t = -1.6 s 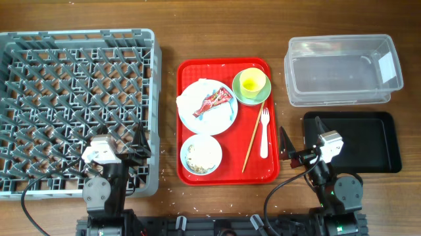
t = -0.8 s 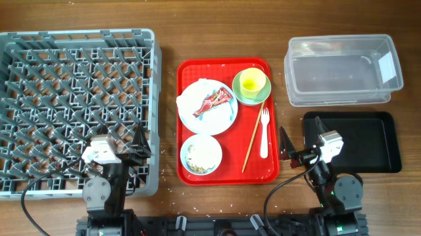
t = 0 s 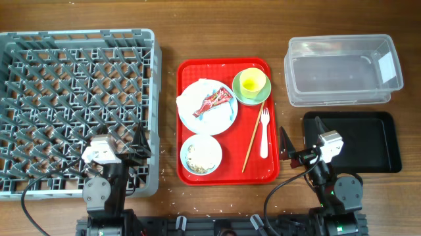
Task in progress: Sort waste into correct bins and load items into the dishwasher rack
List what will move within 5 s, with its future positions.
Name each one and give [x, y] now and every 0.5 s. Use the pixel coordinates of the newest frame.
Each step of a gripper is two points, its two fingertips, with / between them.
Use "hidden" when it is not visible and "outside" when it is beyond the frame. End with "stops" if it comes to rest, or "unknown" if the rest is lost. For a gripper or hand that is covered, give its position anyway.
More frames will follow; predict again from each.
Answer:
robot's left gripper: [105, 126]/[139, 123] [148, 124]/[171, 151] [135, 109]/[167, 123] [214, 106]/[241, 124] [102, 110]/[135, 95] [56, 128]/[84, 100] stops
robot's right gripper: [281, 127]/[315, 118] [281, 127]/[315, 118] [281, 127]/[315, 118] [281, 127]/[315, 118] [281, 127]/[315, 118] [281, 129]/[310, 114] [289, 120]/[290, 113] [186, 88]/[220, 83] [210, 104]/[226, 107] [209, 97]/[223, 103] [211, 102]/[221, 106]

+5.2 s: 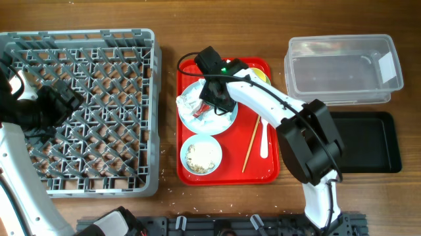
red wrapper: [212, 103] [223, 81] [283, 76] [321, 77] [322, 76] [322, 76] [322, 76] [322, 75] [322, 74] hidden hidden
crumpled white napkin: [194, 99] [194, 99] [194, 99] [194, 99] [194, 100] [243, 82] [324, 51] [334, 75] [334, 76] hidden hidden
crumpled white napkin: [216, 112] [216, 112] [216, 112] [216, 112] [216, 112] [217, 111] [218, 109] [218, 109] hidden hidden [250, 46]
robot's right gripper: [212, 102]/[219, 105] [219, 89]/[219, 90] [330, 51]/[330, 52] [260, 36]/[279, 49] [184, 105]/[206, 108] [214, 93]/[214, 93] [323, 38]/[336, 50] [243, 69]/[271, 73] [200, 112]/[227, 115] [215, 114]/[215, 114] [324, 47]/[336, 58]

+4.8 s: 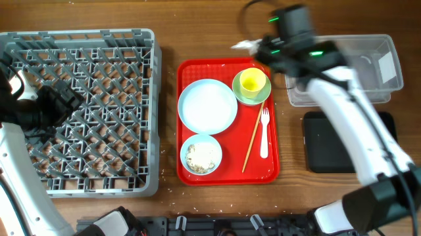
crumpled white napkin: [250, 46] hidden hidden [326, 80] stops
light blue bowl: [201, 155] [201, 155] [201, 155] [201, 155] [201, 155] [201, 155] [202, 155] [202, 157] [166, 116] [114, 84] [115, 96]
rice and food scraps: [201, 157] [201, 157] [201, 157] [201, 157] [201, 157] [201, 157] [202, 158] [203, 160] [167, 121] [113, 90] [113, 101]
robot's left gripper: [56, 128]/[83, 99] [56, 128]/[83, 99] [56, 128]/[83, 99] [56, 128]/[83, 99] [95, 125]/[113, 93] [184, 144]/[222, 142] [214, 152]/[231, 151] [222, 158]/[222, 158] [218, 129]/[218, 129] [112, 64]/[112, 64] [118, 87]/[118, 87]
robot's right gripper: [263, 54]/[263, 54] [307, 52]/[332, 69] [237, 82]/[269, 81] [319, 70]/[352, 89] stops

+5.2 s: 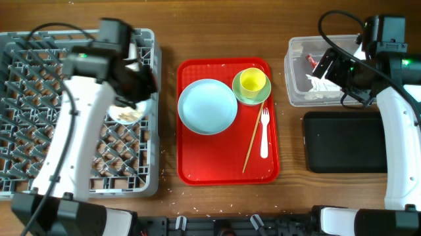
light blue bowl: [129, 105] [155, 120] [181, 136] [207, 151] [207, 151] [207, 151] [207, 151] [243, 144] [302, 131] [355, 128] [358, 130]
rice and food scraps: [128, 110] [153, 125] [179, 140] [205, 155] [205, 155] hidden hidden hidden hidden [357, 130] [359, 142]
robot's left gripper: [147, 94]/[147, 94] [215, 131]/[215, 131] [225, 154]/[239, 155] [161, 118]/[187, 108] [49, 180]/[60, 135] [47, 178]/[57, 134] stops
robot's right gripper: [318, 70]/[350, 88] [318, 69]/[350, 88] [318, 70]/[350, 88] [318, 69]/[350, 88] [281, 72]/[309, 87] [174, 169]/[195, 158] [184, 163]/[193, 158] [194, 161]/[195, 160] [238, 126]/[238, 126] [344, 111]/[344, 111] [354, 119]/[354, 119]

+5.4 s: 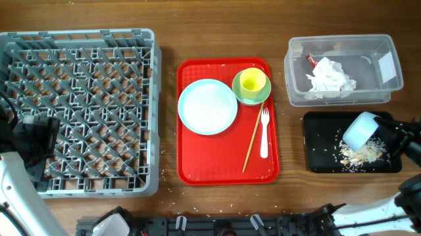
light blue bowl: [360, 131] [361, 125] [359, 121] [341, 119] [297, 123] [225, 147] [212, 156] stops
robot's left gripper: [46, 177]/[56, 134] [46, 177]/[56, 134] [46, 177]/[56, 134] [46, 177]/[56, 134] [46, 177]/[56, 134] [46, 177]/[56, 134] [46, 177]/[56, 134] [71, 158]/[83, 120] [197, 156]/[215, 150] [224, 159]/[236, 158] [228, 151]/[228, 151]
robot's right gripper: [375, 119]/[375, 119] [376, 114]/[376, 114] [375, 110]/[374, 110] [369, 111]/[369, 111] [290, 118]/[290, 118] [195, 151]/[196, 151] [219, 115]/[254, 116] [293, 79]/[327, 96] stops

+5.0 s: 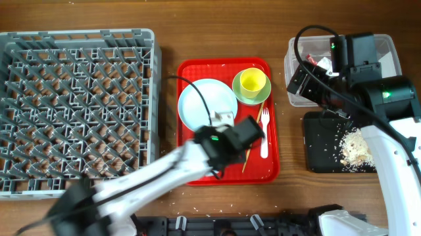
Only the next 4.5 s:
light blue bowl: [212, 156] [112, 85] [93, 82] [89, 98] [88, 105] [89, 108] stops
light blue plate: [208, 107] [208, 107] [208, 107] [208, 107] [208, 107] [208, 107] [208, 107] [208, 107] [208, 114] [207, 121]
robot's left gripper: [228, 151]/[228, 151] [115, 71]/[115, 71] [84, 74]/[83, 72] [58, 107]/[55, 81] [90, 86]/[90, 86] [61, 108]/[61, 108] [131, 96]/[136, 93] [208, 123]/[232, 126] [219, 122]/[233, 126] [226, 136]/[230, 137]

